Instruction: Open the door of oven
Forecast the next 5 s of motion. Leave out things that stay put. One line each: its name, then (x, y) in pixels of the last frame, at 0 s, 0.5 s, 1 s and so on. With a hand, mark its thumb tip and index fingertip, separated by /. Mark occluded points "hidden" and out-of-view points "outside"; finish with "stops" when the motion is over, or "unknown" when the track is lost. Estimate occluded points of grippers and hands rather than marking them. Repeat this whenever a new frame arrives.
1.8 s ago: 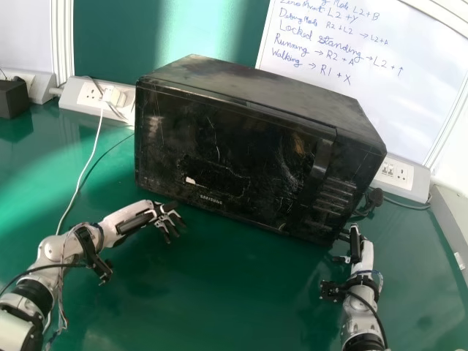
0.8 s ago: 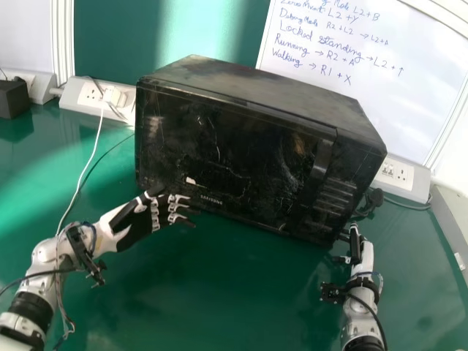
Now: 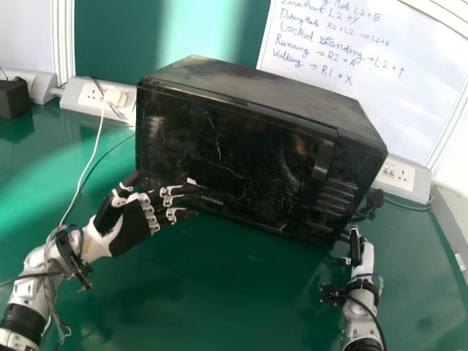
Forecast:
left hand: (139, 172)/(207, 189) (122, 164)/(193, 182) (114, 161)/(188, 177) (113, 158)/(186, 173) (124, 155)/(190, 169) (138, 150)/(199, 162) (156, 144)/(213, 157) (178, 144)/(227, 160) (197, 148)/(238, 166) (212, 150)/(246, 170) (226, 149)/(256, 170)

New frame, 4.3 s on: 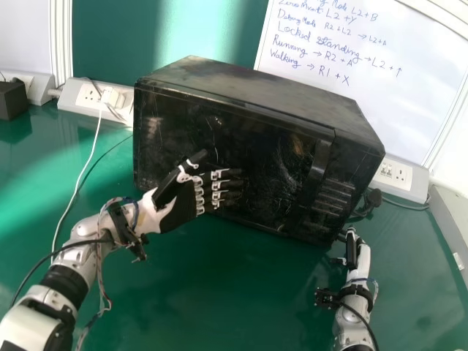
left hand: (206, 151)/(243, 170) (220, 149)/(252, 170) (234, 148)/(261, 170) (250, 148)/(272, 171) (266, 149)/(283, 173) (283, 150)/(295, 174) (298, 157)/(303, 179) (313, 166)/(309, 186) (321, 169)/(314, 188) (328, 169)/(319, 190) (334, 167)/(325, 188)

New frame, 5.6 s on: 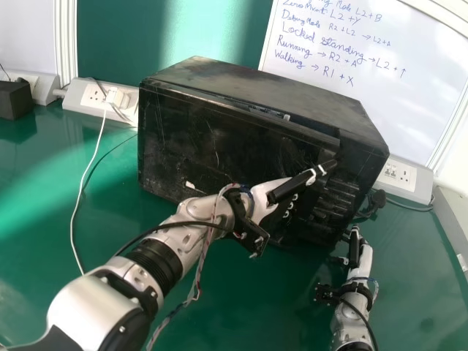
black microwave oven door: (227, 164) (229, 166) (231, 167) (233, 169) (235, 170) (235, 169) (228, 165) (225, 164) (222, 164) (222, 165) (222, 169)
left hand: (336, 162)/(335, 186) (338, 161)/(336, 195) (339, 161)/(337, 204) (341, 164)/(335, 210) (343, 167)/(332, 215) (348, 167)/(333, 215) (349, 165)/(321, 213) (348, 165)/(316, 213) (346, 168)/(312, 216) (343, 174)/(308, 220) (336, 185)/(301, 230)
right hand: (355, 230)/(345, 231) (358, 230)/(348, 232) (361, 231)/(350, 233) (362, 231)/(352, 233) (364, 232)/(355, 233) (364, 232)/(355, 233) (357, 228)/(348, 230) stops

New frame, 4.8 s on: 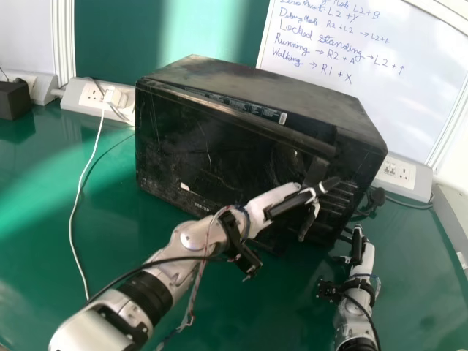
black microwave oven door: (223, 167) (221, 172) (215, 175) (209, 178) (204, 181) (201, 184) (194, 184) (187, 186) (185, 188) (176, 189) (162, 189)
left hand: (340, 179)/(305, 225) (329, 193)/(295, 236) (316, 201)/(281, 245) (298, 204)/(266, 250) (280, 210)/(250, 257) (268, 213)/(238, 260) (244, 207)/(217, 260) (216, 205)/(192, 265) (198, 210)/(177, 268) (165, 208)/(155, 273) (137, 204)/(133, 271)
right hand: (358, 228)/(345, 230) (358, 228)/(345, 230) (357, 227)/(344, 229) (355, 225)/(342, 228) (353, 225)/(341, 228) (352, 224)/(339, 227) (350, 225)/(335, 227) stops

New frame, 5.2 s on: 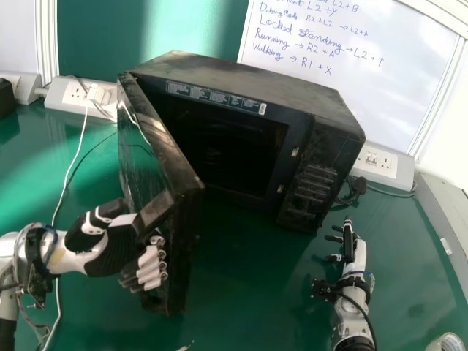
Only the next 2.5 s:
black microwave oven door: (155, 189) (148, 187) (145, 188) (141, 189) (133, 190) (119, 193)
left hand: (125, 203)/(123, 269) (110, 206)/(110, 268) (104, 209)/(106, 269) (95, 209)/(95, 268) (79, 207)/(78, 265) (54, 196)/(50, 252)

